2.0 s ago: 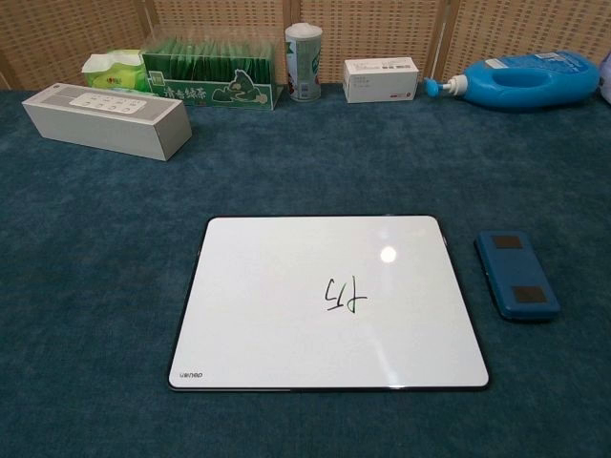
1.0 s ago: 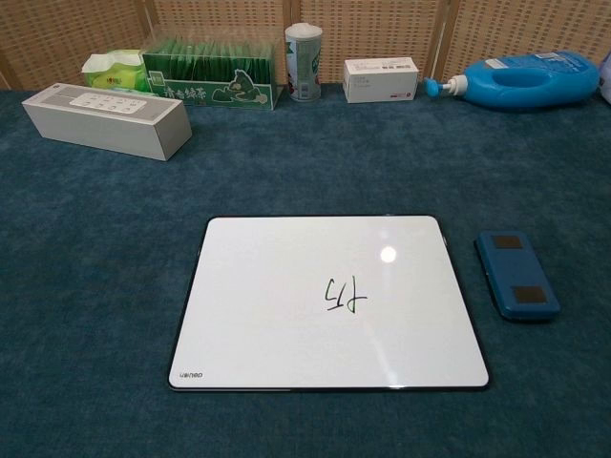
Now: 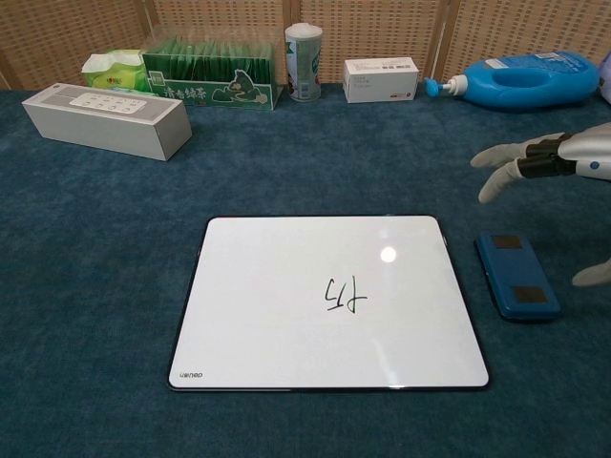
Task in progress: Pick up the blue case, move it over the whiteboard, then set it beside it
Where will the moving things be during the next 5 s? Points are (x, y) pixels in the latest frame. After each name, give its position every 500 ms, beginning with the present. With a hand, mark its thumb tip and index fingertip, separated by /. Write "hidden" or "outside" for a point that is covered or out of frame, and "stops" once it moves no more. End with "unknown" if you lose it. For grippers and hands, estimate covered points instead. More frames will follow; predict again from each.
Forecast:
blue whiteboard eraser: (517, 275) (517, 275) (517, 275) (519, 275) (529, 273) stops
silver robot hand: (576, 281)/(483, 198) (577, 287)/(493, 232) (554, 284)/(474, 240) (555, 285)/(483, 249) (577, 273)/(510, 239) (577, 266)/(511, 226) (561, 261)/(493, 211) (572, 270)/(503, 219) (575, 280)/(505, 229) (570, 282)/(502, 233) (567, 285)/(506, 238)

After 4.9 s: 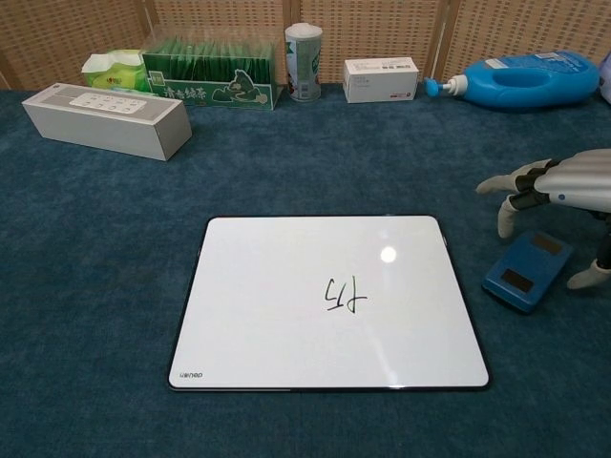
blue whiteboard eraser: (528, 270) (529, 271) (521, 269) (486, 249) (439, 262) (378, 283) (334, 291) (326, 294) (354, 290) (374, 272) (345, 283)
black-framed whiteboard: (327, 302) (327, 302) (327, 302) (327, 302) (327, 302) (327, 302) (327, 302) (327, 302) (339, 302) stops
silver robot hand: (571, 284)/(505, 235) (558, 285)/(507, 245) (548, 285)/(501, 243) (512, 267)/(469, 219) (467, 283)/(423, 229) (407, 304)/(365, 250) (361, 310)/(320, 262) (350, 313)/(314, 266) (377, 309)/(341, 263) (394, 291)/(360, 245) (368, 301)/(332, 256)

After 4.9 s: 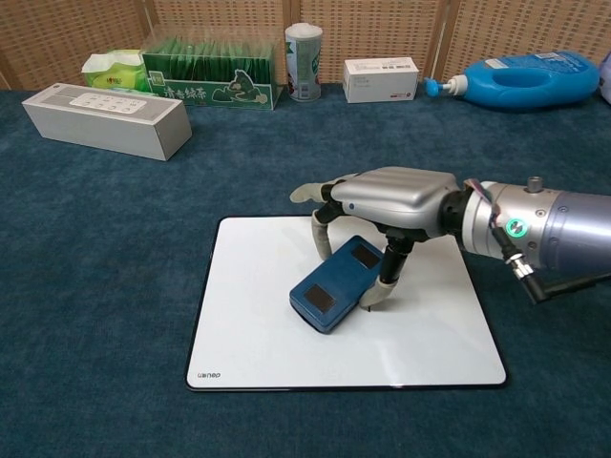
blue whiteboard eraser: (340, 284) (368, 277) (390, 250) (328, 295) (352, 282) (355, 279) (347, 288) (385, 278) (398, 259) (369, 289) (402, 285)
silver robot hand: (363, 302)/(327, 258) (390, 296)/(354, 251) (412, 269)/(377, 225) (351, 314)/(316, 268) (374, 301)/(339, 255) (378, 297)/(342, 252) (371, 306)/(335, 261) (410, 295)/(372, 253) (422, 276)/(385, 233) (394, 308)/(356, 264) (427, 304)/(388, 261)

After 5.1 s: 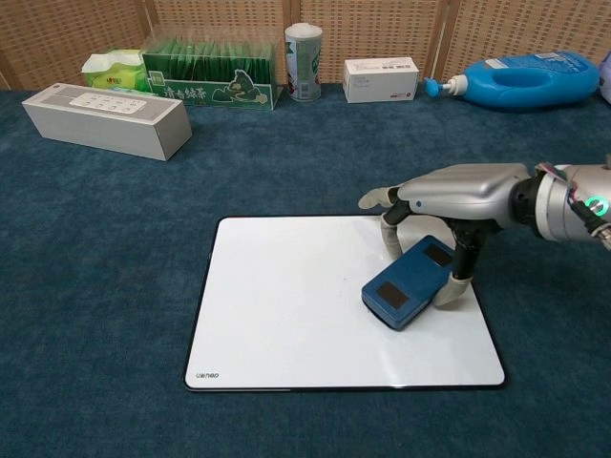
blue whiteboard eraser: (411, 282) (376, 291) (411, 278) (410, 253) (371, 292) (411, 281) (412, 280) (369, 309) (372, 289) (394, 270) (446, 235)
silver robot hand: (437, 301)/(397, 258) (401, 309)/(362, 266) (434, 296)/(397, 252) (433, 273)/(398, 228) (395, 312)/(360, 266) (435, 301)/(398, 255) (438, 300)/(400, 254) (397, 329)/(359, 281) (395, 310)/(360, 263) (414, 290)/(381, 244) (465, 256)/(433, 209)

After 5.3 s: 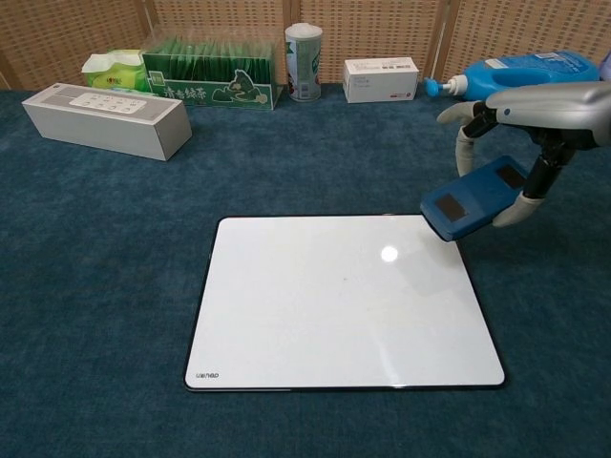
blue whiteboard eraser: (477, 198) (427, 236) (356, 265) (357, 276) (393, 262) (369, 261) (379, 265) (432, 242) (462, 215) (478, 203) (487, 198)
silver robot hand: (496, 222)/(465, 174) (448, 259)/(415, 210) (375, 287)/(347, 239) (375, 296)/(348, 249) (412, 284)/(383, 236) (388, 283)/(359, 235) (398, 286)/(369, 239) (451, 264)/(420, 217) (478, 239)/(452, 191) (493, 226)/(470, 180) (507, 216)/(482, 164)

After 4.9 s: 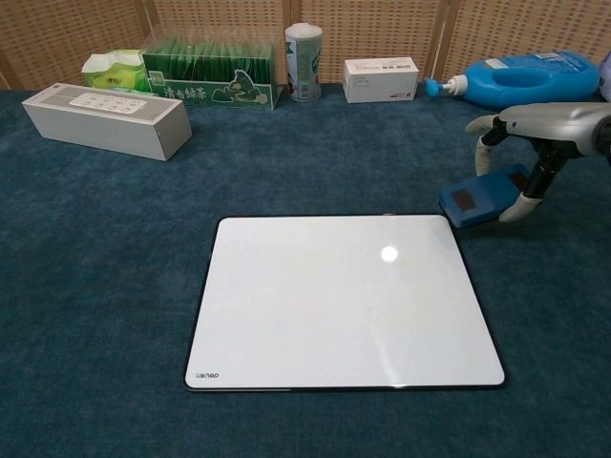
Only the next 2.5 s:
blue whiteboard eraser: (489, 196) (479, 209) stops
silver robot hand: (503, 219)/(482, 175) (524, 204)/(480, 119) (559, 166)/(523, 73) outside outside outside

